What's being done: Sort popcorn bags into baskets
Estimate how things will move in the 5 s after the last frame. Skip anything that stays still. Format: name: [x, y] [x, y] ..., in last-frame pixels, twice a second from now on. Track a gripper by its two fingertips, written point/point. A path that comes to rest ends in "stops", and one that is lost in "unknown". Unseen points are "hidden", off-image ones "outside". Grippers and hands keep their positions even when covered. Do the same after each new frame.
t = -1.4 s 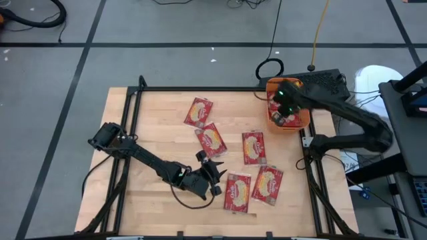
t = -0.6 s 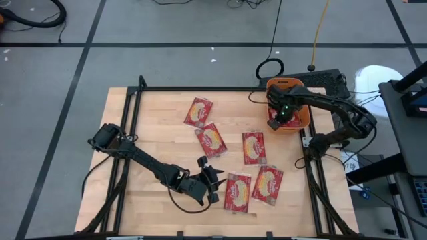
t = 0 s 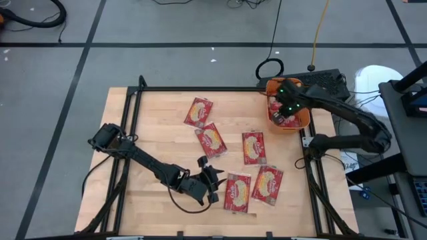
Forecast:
robot's left gripper: [224, 171]/[226, 178] [225, 165]/[227, 172] [221, 174]/[223, 181] [220, 204]/[220, 211] [226, 205]/[222, 215] [228, 200]/[222, 205] [231, 194]/[227, 198] [231, 190]/[229, 194] [228, 189]/[227, 191] stops
robot's right gripper: [280, 113]/[280, 113] [265, 125]/[265, 125] [244, 169]/[244, 169] [241, 192]/[241, 192] [240, 193]/[240, 193] [241, 193]/[241, 193] [245, 190]/[245, 190] [250, 201]/[249, 196] [250, 201]/[245, 194] [251, 201]/[247, 195] [243, 198]/[241, 196]

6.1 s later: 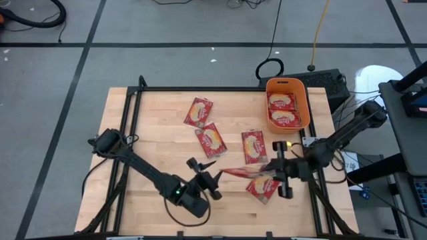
red popcorn bag: [246, 173] [252, 180] [257, 186] [254, 185] [251, 184] [248, 171] [243, 156] [245, 146] [249, 153] [248, 158] [248, 159]
robot's left gripper: [217, 160]/[223, 169] [235, 171]/[240, 181] [238, 177]/[243, 188] [243, 181]/[246, 192] [245, 188]/[245, 188] [229, 168]/[230, 168] [225, 156]/[225, 156] [227, 146]/[227, 146] [236, 151]/[236, 152] [235, 158]/[235, 158] [234, 160]/[234, 160]
robot's right gripper: [262, 171]/[262, 171] [274, 180]/[274, 180] [277, 180]/[277, 180] [277, 182]/[277, 182] [272, 176]/[272, 176] [255, 161]/[257, 150] [263, 147]/[271, 139] [258, 163]/[264, 152] [243, 188]/[244, 175] [254, 205]/[253, 195] [258, 183]/[258, 173]

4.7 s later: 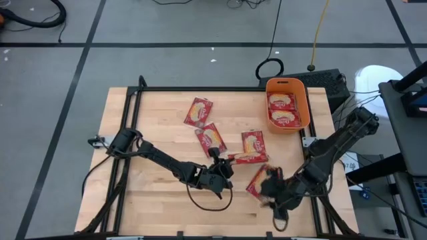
red popcorn bag: [248, 158] [248, 160] [247, 162] [247, 161] [248, 161] [252, 155] [266, 128] [279, 101] [282, 98] [283, 101] [283, 101]
robot's left gripper: [234, 158]/[234, 158] [234, 161]/[235, 162] [233, 161]/[233, 162] [233, 162]/[233, 162] [233, 161]/[233, 162] [223, 157]/[229, 167] [216, 158]/[222, 166] [218, 158]/[222, 165] stops
robot's right gripper: [260, 207]/[259, 197] [254, 177]/[254, 168] [250, 169]/[250, 160] [249, 163]/[249, 157] [249, 161]/[249, 160] [254, 157]/[253, 156] [268, 123]/[269, 122] [289, 94]/[289, 92] stops

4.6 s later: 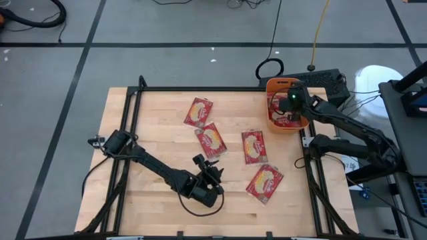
robot's left gripper: [219, 160]/[223, 167] [219, 161]/[223, 168] [219, 161]/[223, 169] [220, 163]/[224, 171] [221, 165]/[225, 173] [223, 168]/[227, 176] [225, 168]/[228, 176] [229, 168]/[232, 177] stops
robot's right gripper: [288, 95]/[288, 94] [287, 95]/[288, 92] [291, 95]/[291, 91] [291, 98]/[291, 92] [291, 95]/[293, 88] [290, 95]/[292, 89] [284, 100]/[284, 100] [281, 101]/[281, 101] [283, 102]/[283, 102] [282, 99]/[282, 99] [283, 98]/[283, 98]

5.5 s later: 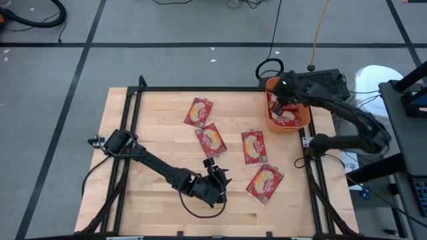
red popcorn bag: [211, 140] [211, 140] [211, 140] [211, 140] [211, 140] [211, 140] [211, 140] [214, 146] [220, 160] [225, 170] [227, 172]
robot's left gripper: [228, 170]/[231, 178] [217, 164]/[221, 172] [211, 161]/[215, 169] [213, 168]/[217, 175] [208, 167]/[212, 176] [201, 157]/[204, 167] [214, 151]/[215, 159] [214, 156]/[214, 156] [221, 174]/[221, 174] [226, 182]/[226, 182] [226, 183]/[226, 183]
robot's right gripper: [277, 96]/[277, 96] [264, 130]/[264, 130] [246, 161]/[246, 161] [240, 166]/[240, 166] [239, 168]/[239, 168] [240, 169]/[240, 169] [240, 172]/[240, 172] [241, 173]/[241, 173] [243, 169]/[243, 168] [237, 181]/[237, 174] [231, 181]/[231, 173]

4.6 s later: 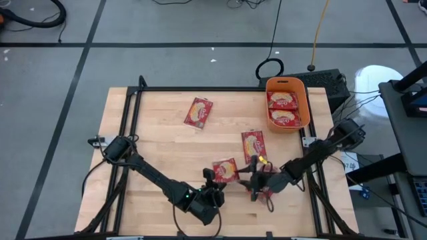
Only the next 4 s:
red popcorn bag: [226, 171] [227, 173] [227, 176] [229, 168] [235, 164] [246, 167] [259, 172] [272, 177] [274, 181]
robot's left gripper: [226, 183]/[226, 183] [227, 184]/[227, 184] [227, 182]/[228, 187] [207, 173]/[215, 183] [193, 162]/[200, 170] [210, 177]/[216, 187] [234, 181]/[236, 190] [252, 183]/[253, 191] [253, 177]/[256, 185]
robot's right gripper: [234, 180]/[234, 172] [231, 180]/[231, 173] [229, 179]/[229, 179] [229, 170]/[229, 169] [240, 162]/[240, 161] [248, 168]/[248, 167] [267, 179]/[267, 178] [280, 176]/[280, 175] [282, 179]/[282, 178]

